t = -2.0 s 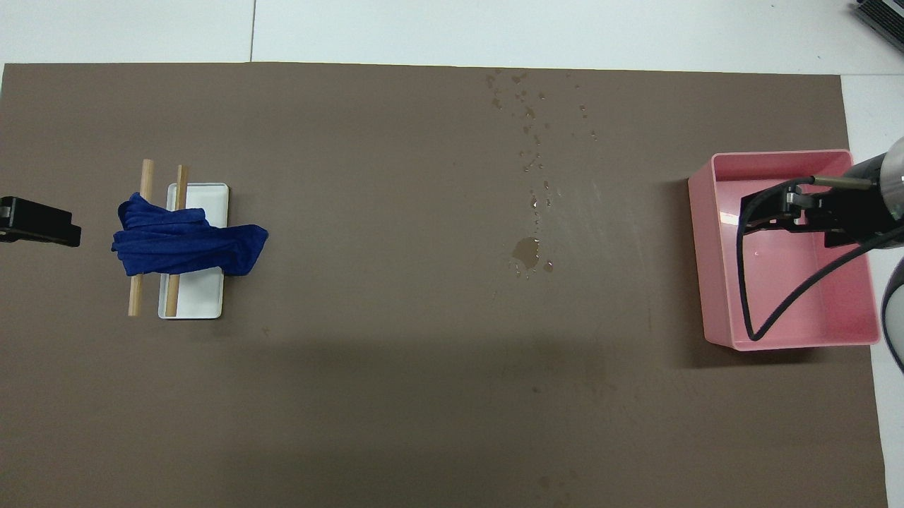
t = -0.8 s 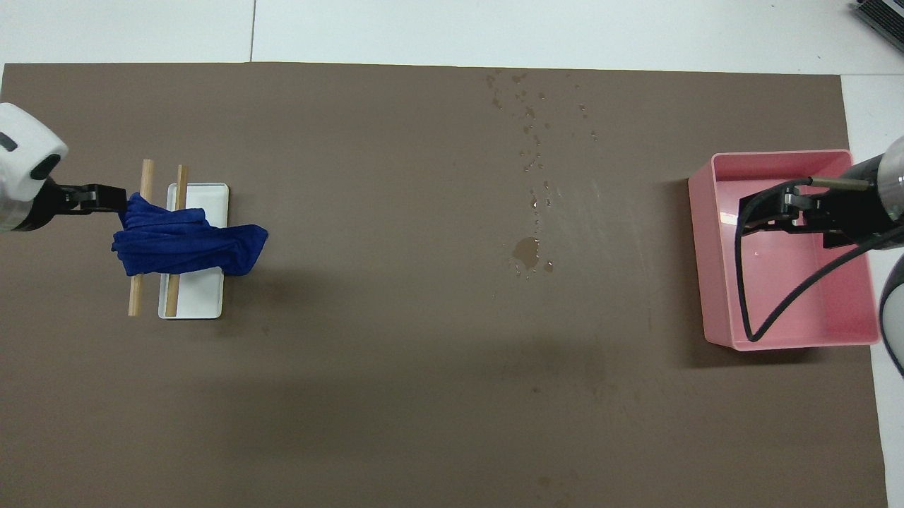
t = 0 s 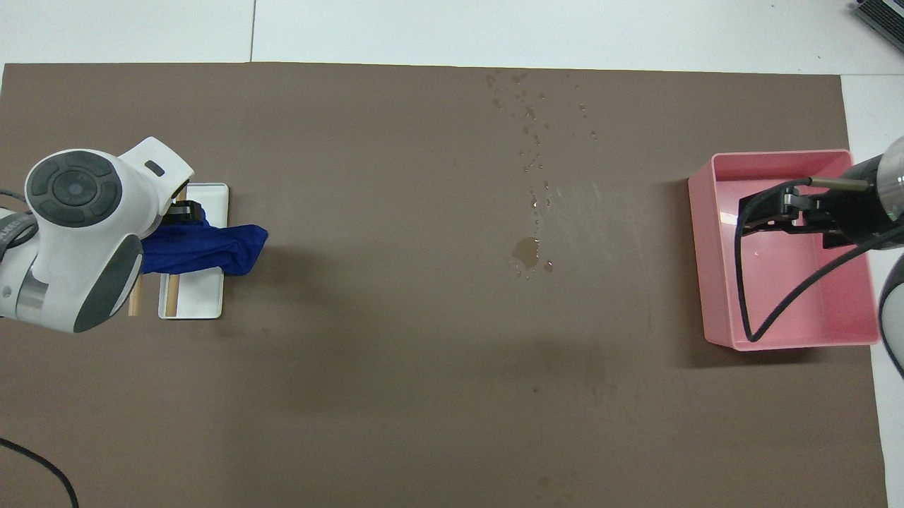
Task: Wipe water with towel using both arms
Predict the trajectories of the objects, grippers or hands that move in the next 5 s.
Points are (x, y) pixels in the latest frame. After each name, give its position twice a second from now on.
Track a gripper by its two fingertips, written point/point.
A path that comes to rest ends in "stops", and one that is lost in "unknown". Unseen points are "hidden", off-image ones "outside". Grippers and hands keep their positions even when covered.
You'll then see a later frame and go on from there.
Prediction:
blue towel: (184, 241) (185, 240) (184, 239) (184, 238) (182, 238) (182, 238) (172, 240) (203, 230) (297, 221) (404, 180) (424, 184)
left gripper: (198, 209)/(194, 223) (190, 210)/(188, 220) (187, 210)/(186, 219) (186, 210)/(185, 219) (185, 207)/(184, 216) (185, 207)/(184, 216) (179, 195)/(177, 203) (170, 196)/(167, 203) (249, 187)/(248, 194) (363, 153)/(362, 163) (394, 160)/(393, 171)
right gripper: (740, 203)/(742, 227) (740, 203)/(742, 227) (740, 203)/(742, 227) (740, 203)/(742, 227) (740, 203)/(742, 227) (740, 203)/(742, 227) (739, 203)/(740, 227) (728, 194)/(726, 220) (606, 185)/(663, 245) (479, 173)/(517, 256) (450, 171)/(477, 266)

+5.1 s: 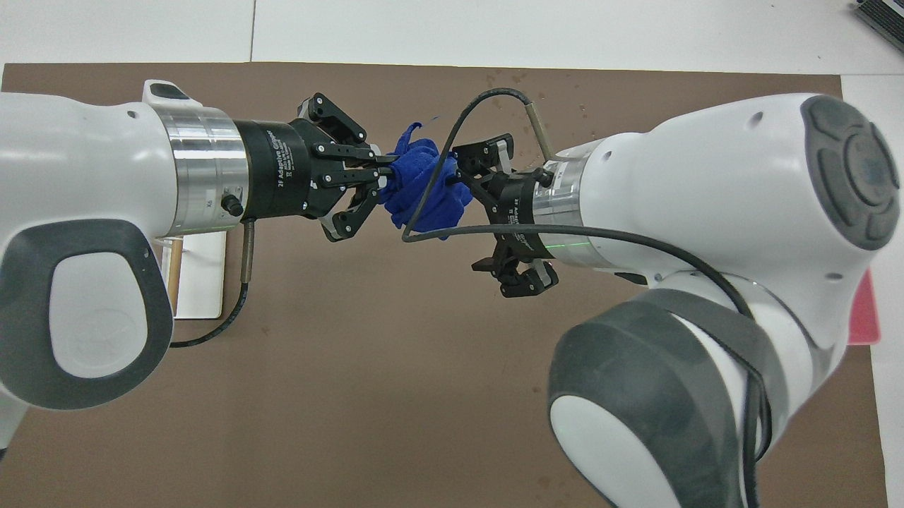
blue towel: (425, 185) (436, 197) (436, 200) (439, 200) (489, 190) (520, 145) (550, 120) (538, 143) (533, 174) (527, 214) (529, 230)
left gripper: (397, 161)/(395, 172) (408, 174)/(406, 185) (413, 190)/(412, 202) (404, 187)/(405, 220) (367, 156)/(355, 237) (262, 187)/(210, 241) (153, 215)/(153, 233) (138, 216)/(135, 236) stops
right gripper: (448, 171)/(473, 267) (441, 165)/(459, 257) (432, 172)/(444, 224) (440, 180)/(443, 202) (493, 173)/(497, 186) (517, 129)/(518, 139) (546, 107)/(544, 116) (538, 151)/(535, 159) (532, 187)/(529, 195) (525, 230)/(522, 239) (532, 253)/(525, 260)

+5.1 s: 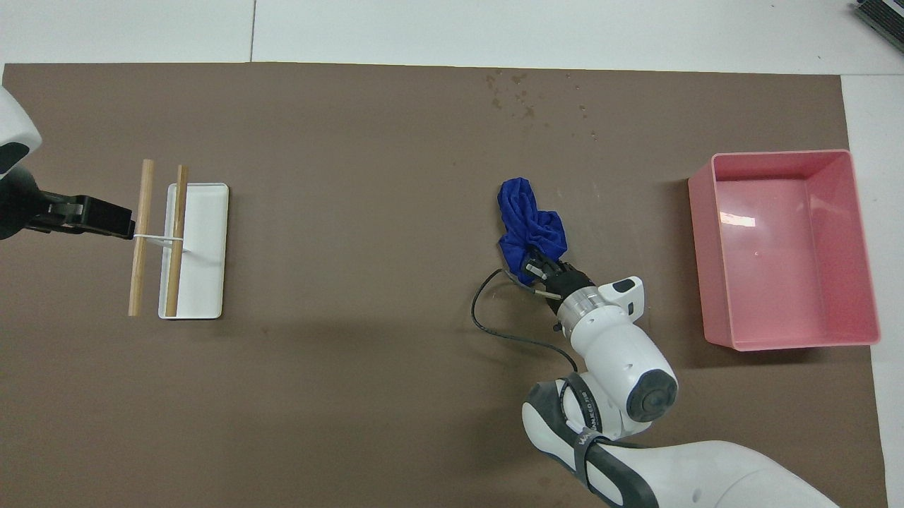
blue towel: (530, 231) (531, 234) (530, 239) (528, 247) (525, 255) (526, 260) (527, 265) (528, 270) (529, 273) (530, 277) (531, 281)
right gripper: (533, 255)/(525, 262) (537, 260)/(528, 265) (534, 262)/(526, 269) (530, 270)/(523, 278) (527, 278)/(521, 286) (528, 280)/(523, 288) (529, 282)/(524, 290) (530, 284)/(526, 292) stops

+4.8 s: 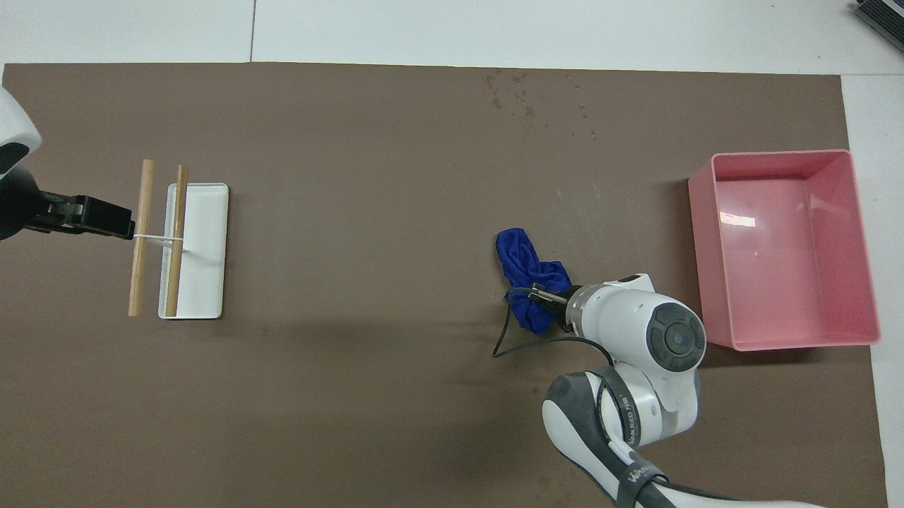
blue towel: (531, 279) (532, 283) (532, 287) (533, 289) (549, 309) (591, 315) (692, 281) (757, 266) (760, 265) (761, 279) (764, 281)
right gripper: (533, 289)/(528, 298) (534, 292)/(530, 300) (536, 294)/(532, 302) (537, 295)/(533, 303) (553, 304)/(550, 313) (601, 298)/(600, 308) (706, 265)/(706, 275) (786, 250)/(786, 260) (766, 247)/(767, 257) (751, 237)/(754, 254) (729, 214)/(730, 234)

